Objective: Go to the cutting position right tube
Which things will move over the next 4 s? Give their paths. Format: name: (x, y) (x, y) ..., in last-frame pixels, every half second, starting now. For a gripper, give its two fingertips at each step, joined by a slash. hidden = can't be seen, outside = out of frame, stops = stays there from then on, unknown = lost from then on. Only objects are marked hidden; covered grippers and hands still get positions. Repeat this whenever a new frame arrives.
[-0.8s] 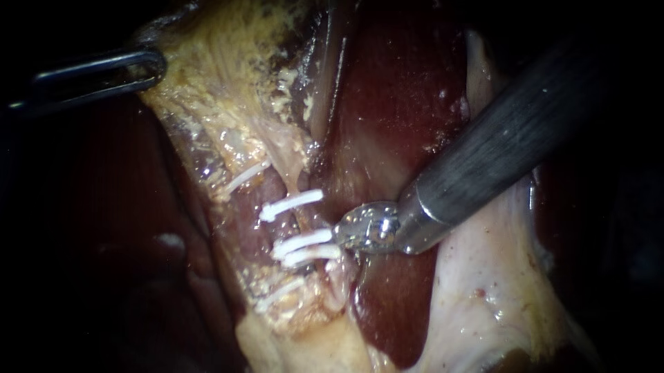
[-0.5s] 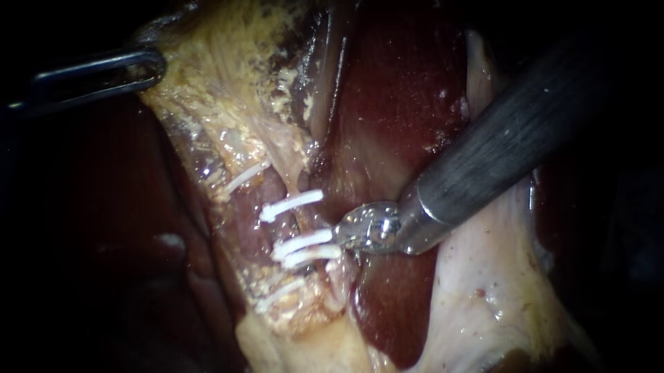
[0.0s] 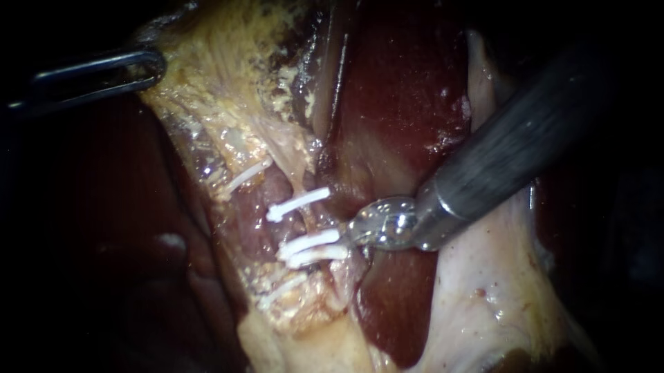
thin tube with white clips: (308, 224) (304, 223) (302, 223) (302, 223) (302, 223) (300, 225) (298, 226) (295, 227) (292, 229)
right gripper: (309, 230)/(308, 251) (342, 200)/(344, 238) (347, 194)/(349, 238) (325, 205)/(322, 246) (304, 212)/(290, 246) (290, 225)/(278, 257) (288, 228)/(276, 260) (274, 228)/(262, 260) (259, 226)/(250, 258)

